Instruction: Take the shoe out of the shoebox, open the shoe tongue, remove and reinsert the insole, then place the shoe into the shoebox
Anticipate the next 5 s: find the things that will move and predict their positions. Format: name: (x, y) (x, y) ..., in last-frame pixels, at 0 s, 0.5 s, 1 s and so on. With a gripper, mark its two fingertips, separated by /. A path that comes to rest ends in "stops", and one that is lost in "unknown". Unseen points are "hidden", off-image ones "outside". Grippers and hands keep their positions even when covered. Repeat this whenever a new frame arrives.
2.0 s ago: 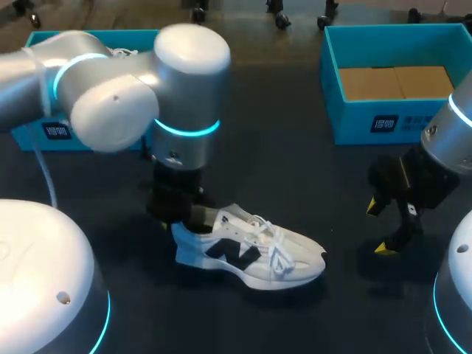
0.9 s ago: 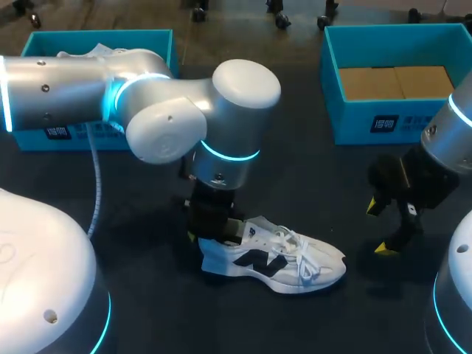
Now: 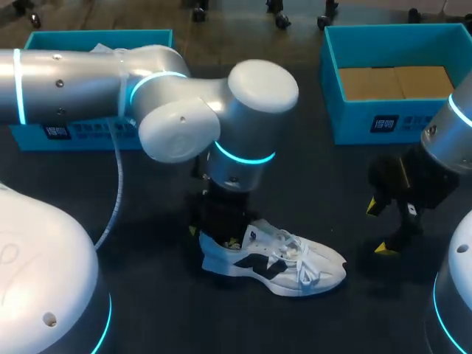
robot's left gripper: (223, 242)/(196, 235) (222, 229)/(178, 222) (197, 204)/(151, 207) (158, 183)/(115, 202) (155, 194)/(123, 223) (153, 210)/(121, 236) (147, 218)/(115, 244) (152, 228)/(125, 255) (153, 229)/(129, 259) (158, 230)/(140, 263) (172, 233)/(154, 266)

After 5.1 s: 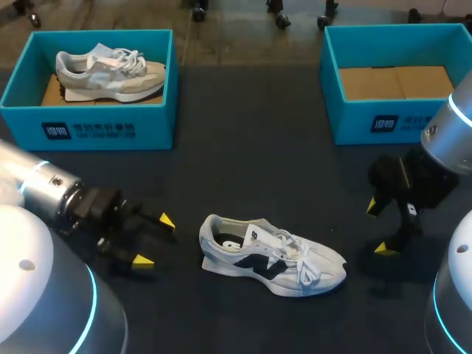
robot's left gripper: (172, 232)/(154, 264) (183, 225)/(170, 256) (194, 229)/(183, 262) (202, 230)/(193, 264) (206, 229)/(199, 262) (213, 227)/(205, 260) (219, 228)/(209, 260) (225, 229)/(215, 261) (231, 232)/(220, 264) (236, 234)/(225, 267) (236, 236)/(226, 266)

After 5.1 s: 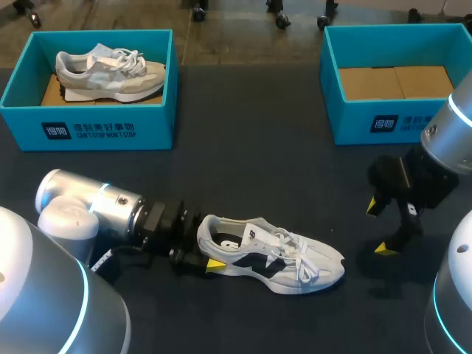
white sneaker with black logo: (268, 255) (261, 250) (257, 248) stops
robot's left gripper: (235, 235)/(225, 265) (223, 234)/(218, 264) (218, 232)/(215, 263) stops
robot's right gripper: (379, 252)/(372, 217) (379, 252)/(372, 217) (379, 252)/(372, 217) (379, 252)/(372, 217) (380, 250)/(373, 215) (336, 232)/(350, 202) (321, 225)/(346, 199) (284, 242)/(319, 222) (270, 238)/(306, 218) (237, 246)/(277, 229) (227, 245)/(270, 231)

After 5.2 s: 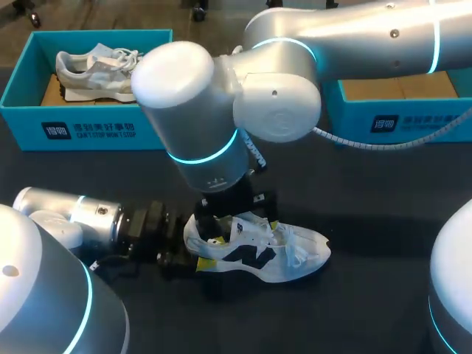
robot's right gripper: (226, 241)/(268, 228) (230, 234)/(272, 222) (226, 230)/(266, 219) (223, 233)/(262, 222) (232, 240)/(271, 228) (236, 241)/(276, 230) (240, 241)/(281, 232) (246, 242)/(285, 233) (254, 238)/(271, 235) (267, 238)/(268, 238) (279, 237)/(280, 237)

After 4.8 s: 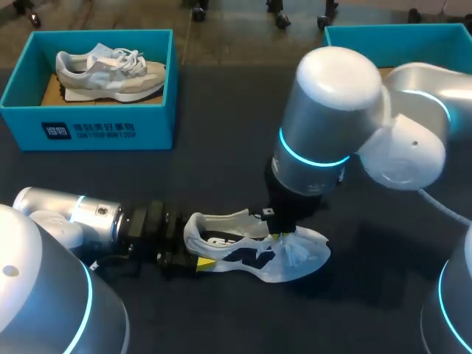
robot's right gripper: (275, 237)/(276, 237) (285, 236)/(286, 236) (304, 239)/(305, 239) (314, 245)/(315, 246) (321, 249)/(325, 250) (330, 236)/(358, 239) (325, 213)/(351, 203) (311, 196)/(312, 195) (292, 196)/(292, 196) (257, 212)/(257, 212) (240, 217)/(240, 217)

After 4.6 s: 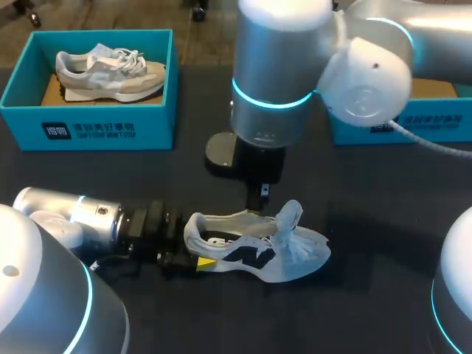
robot's right gripper: (254, 212)/(254, 212) (237, 223)/(237, 223) (227, 226)/(227, 226) (225, 229)/(225, 229) (223, 234)/(223, 234) (224, 232)/(224, 232) (228, 233)/(228, 233) (231, 237)/(231, 237) (245, 237)/(245, 237) (252, 243)/(254, 232) (253, 251)/(255, 240)

